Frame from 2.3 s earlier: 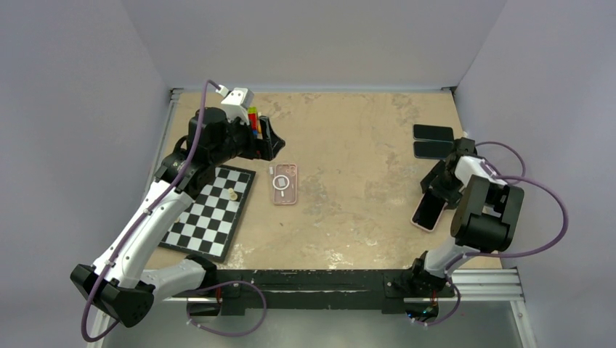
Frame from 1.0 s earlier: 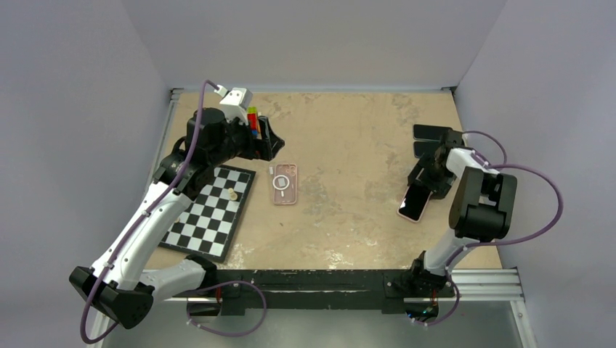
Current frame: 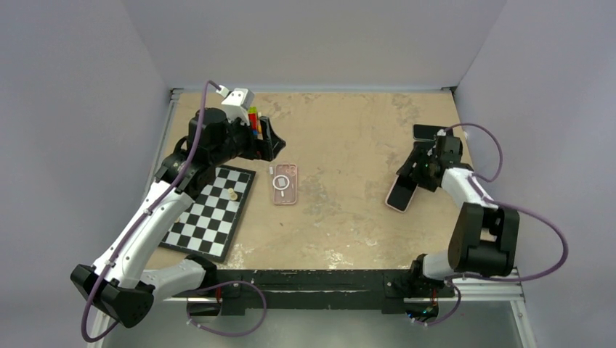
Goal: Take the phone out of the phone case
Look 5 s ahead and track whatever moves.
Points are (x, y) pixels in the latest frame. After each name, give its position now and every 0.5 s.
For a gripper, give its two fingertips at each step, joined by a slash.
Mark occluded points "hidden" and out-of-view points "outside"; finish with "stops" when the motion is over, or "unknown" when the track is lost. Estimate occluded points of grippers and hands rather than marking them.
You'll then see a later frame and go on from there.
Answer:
black smartphone: (403, 190) (371, 177) (331, 181) (314, 186) (312, 187) (309, 187) (298, 175) (316, 184) (320, 184) (319, 178) (311, 163)
pink phone case: (403, 190) (370, 177) (330, 181) (313, 186) (312, 187) (309, 187) (298, 175) (316, 184) (320, 184) (319, 178) (311, 163)
robot's left gripper: (258, 137)/(284, 142) (271, 142)/(294, 147) (301, 152)/(316, 150) (305, 164)/(315, 165) (309, 170)/(311, 170) (303, 168)/(305, 168) (291, 159)/(294, 160) (314, 169)/(315, 170) (317, 166)/(319, 167) (317, 159)/(321, 163) (319, 160)/(321, 162)
robot's right gripper: (400, 174)/(417, 183) (367, 164)/(383, 167) (321, 173)/(336, 169) (303, 178)/(319, 173) (302, 177)/(319, 172) (298, 178)/(318, 171) (313, 184)/(330, 176) (323, 201)/(328, 188) (322, 200)/(322, 199) (318, 192)/(318, 191) (307, 177)/(307, 176)

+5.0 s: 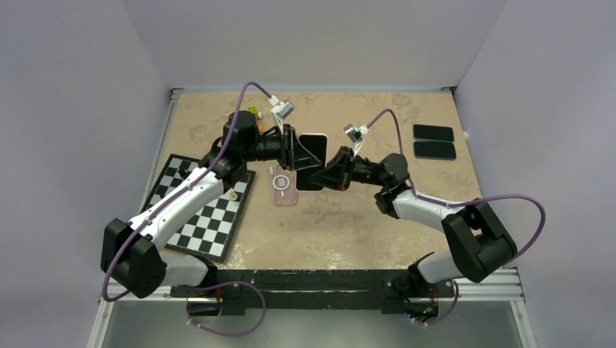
black smartphone: (311, 162) (308, 165) (310, 167) (311, 165) (308, 165) (306, 157) (306, 150) (304, 149) (291, 150) (284, 156) (283, 155)
pink phone case: (311, 162) (308, 165) (310, 167) (311, 165) (308, 165) (306, 157) (306, 150) (304, 149) (291, 150) (284, 156) (283, 155)
robot's left gripper: (319, 160)/(321, 162) (314, 162)/(315, 164) (319, 165)/(319, 167) (321, 165)/(321, 167) (320, 166)/(318, 167) (319, 159)/(318, 159) (321, 146)/(319, 146) (318, 144)/(318, 143) (301, 147)/(303, 148) (294, 152)/(296, 153) (293, 150)/(294, 152)
robot's right gripper: (308, 177)/(308, 176) (309, 188)/(309, 182) (316, 200)/(315, 194) (315, 196)/(315, 195) (307, 204)/(307, 202) (302, 196)/(302, 192) (306, 175)/(307, 172) (310, 178)/(312, 175) (309, 187)/(319, 177) (296, 178)/(298, 176) (292, 179)/(294, 176)

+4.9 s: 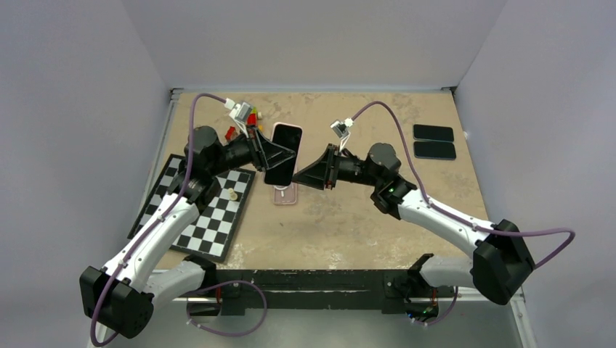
black smartphone: (283, 155) (282, 154) (282, 151) (285, 145) (288, 143) (292, 140) (299, 136) (307, 131) (317, 129) (323, 132) (323, 136)
pink phone case: (283, 155) (282, 154) (282, 151) (285, 145) (288, 143) (292, 140) (299, 136) (307, 131) (317, 129) (323, 132) (323, 136)
robot's left gripper: (293, 150)/(294, 151) (292, 150)/(294, 151) (293, 148)/(295, 149) (296, 143)/(297, 143) (302, 138)/(303, 138) (307, 139)/(307, 140) (308, 134)/(308, 134) (309, 142)/(312, 145) (305, 157)/(308, 164) (308, 159)/(310, 165) (309, 160)/(310, 165)
robot's right gripper: (292, 178)/(294, 176) (290, 180)/(292, 178) (287, 179)/(289, 177) (280, 177)/(281, 177) (291, 169)/(290, 169) (296, 166)/(298, 165) (296, 154)/(297, 153) (299, 153)/(299, 153) (329, 147)/(329, 147) (328, 151)/(328, 151) (324, 155)/(324, 155)

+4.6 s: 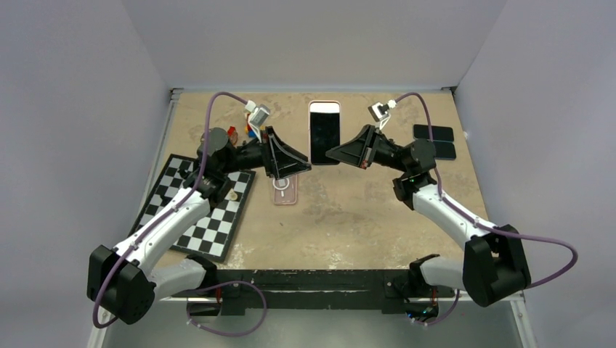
black smartphone: (324, 133) (322, 136) (324, 139) (324, 139) (324, 140) (312, 147) (315, 150) (323, 154) (322, 161) stops
pink phone case: (324, 133) (322, 136) (324, 139) (324, 139) (324, 140) (311, 145) (294, 157) (279, 170) (279, 172) (282, 174) (280, 178)
robot's left gripper: (308, 159)/(311, 165) (309, 159)/(311, 165) (310, 163)/(311, 166) (310, 162)/(311, 167) (310, 164)/(311, 167) (306, 165)/(307, 166) (276, 157)/(279, 158) (271, 189)/(274, 189) (275, 186)/(278, 185) (278, 188)/(281, 187) (278, 192)/(281, 191)
robot's right gripper: (326, 153)/(326, 153) (325, 156)/(325, 156) (325, 158)/(325, 158) (327, 160)/(326, 160) (326, 161)/(326, 161) (314, 166)/(314, 166) (313, 178)/(313, 178) (325, 173)/(325, 173) (326, 179)/(326, 179) stops

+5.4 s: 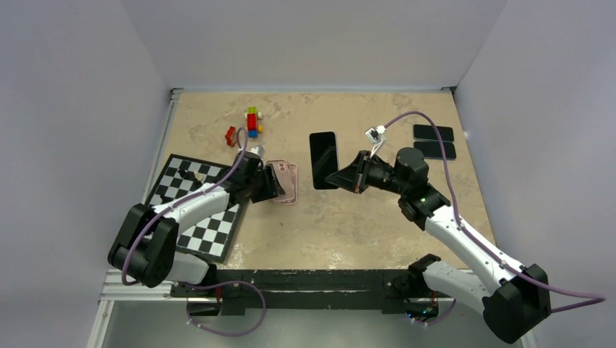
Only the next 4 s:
black smartphone: (324, 161) (328, 162) (351, 163) (409, 174) (435, 177) (438, 164) stops
robot's left gripper: (271, 196)/(284, 192) (264, 191)/(287, 186) (255, 138)/(280, 137) (234, 140)/(263, 145) (225, 139)/(254, 144) (226, 139)/(255, 143) (228, 140)/(257, 144) (228, 140)/(257, 145) (220, 143)/(249, 146)
robot's right gripper: (327, 178)/(327, 178) (326, 178)/(326, 178) (344, 177)/(344, 177) (405, 179)/(405, 179) (428, 176)/(428, 177) (428, 163)/(428, 166) (427, 156)/(430, 179) (404, 143)/(423, 160) (408, 142)/(435, 142)

